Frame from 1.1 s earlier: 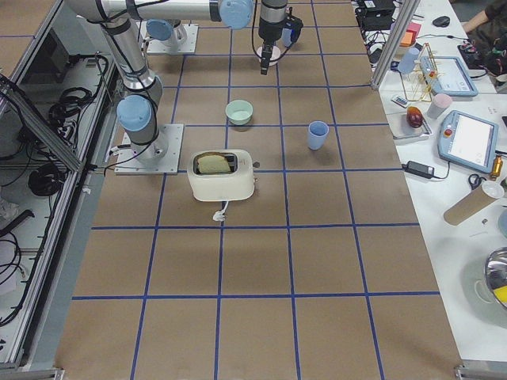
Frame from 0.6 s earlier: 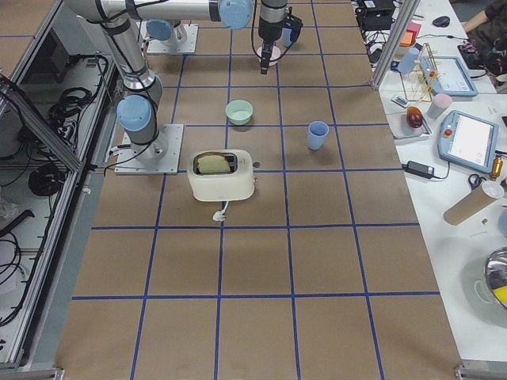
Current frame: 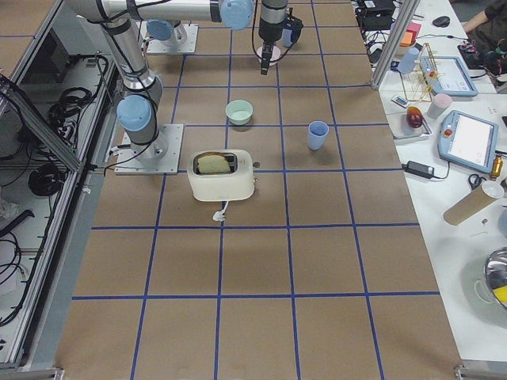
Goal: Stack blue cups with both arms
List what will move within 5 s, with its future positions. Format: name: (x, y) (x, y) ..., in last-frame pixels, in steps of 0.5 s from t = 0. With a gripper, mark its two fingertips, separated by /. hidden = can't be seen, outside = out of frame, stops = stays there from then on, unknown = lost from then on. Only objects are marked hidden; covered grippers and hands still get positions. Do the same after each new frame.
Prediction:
blue cup: (318, 135) (318, 135) (318, 135) (318, 135) (318, 135) (318, 135) (318, 135) (318, 135) (319, 133) (320, 132) (320, 112)
blue cup: (289, 36) (289, 36) (289, 36) (289, 36) hidden hidden hidden (301, 75) (301, 75) (301, 75) hidden
left gripper: (264, 74)/(264, 70) (264, 75)/(264, 71) (266, 75)/(266, 71) (273, 79)/(273, 75) (290, 93)/(290, 89) (304, 116)/(303, 111) (312, 137)/(311, 131) (317, 147)/(317, 140) (321, 143)/(320, 137) (324, 139)/(323, 134) (324, 119)/(323, 114)
right gripper: outside outside (292, 30)/(292, 26) (292, 34)/(292, 30) (296, 40)/(296, 36) (301, 52)/(300, 49) (304, 61)/(302, 57) (306, 66)/(303, 62) outside outside outside

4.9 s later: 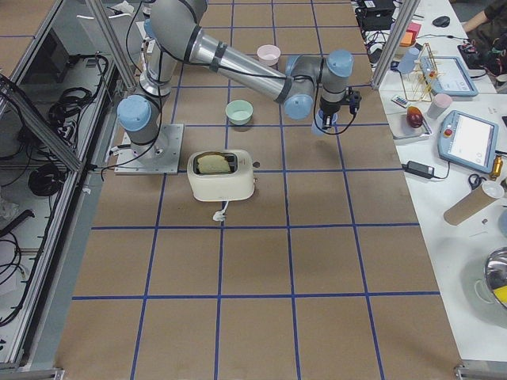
blue cup: (322, 121) (315, 90) (308, 59) (305, 54) (304, 59) (304, 61) (303, 63) (303, 64) stops
left gripper: (326, 128)/(326, 123) (317, 96)/(317, 92) (308, 63)/(308, 60) (305, 55)/(305, 52) (304, 57)/(304, 54) (304, 59)/(304, 56) (303, 61)/(303, 58) (304, 64)/(304, 60) (305, 67)/(305, 63) (296, 68)/(296, 64) (284, 69)/(284, 65)

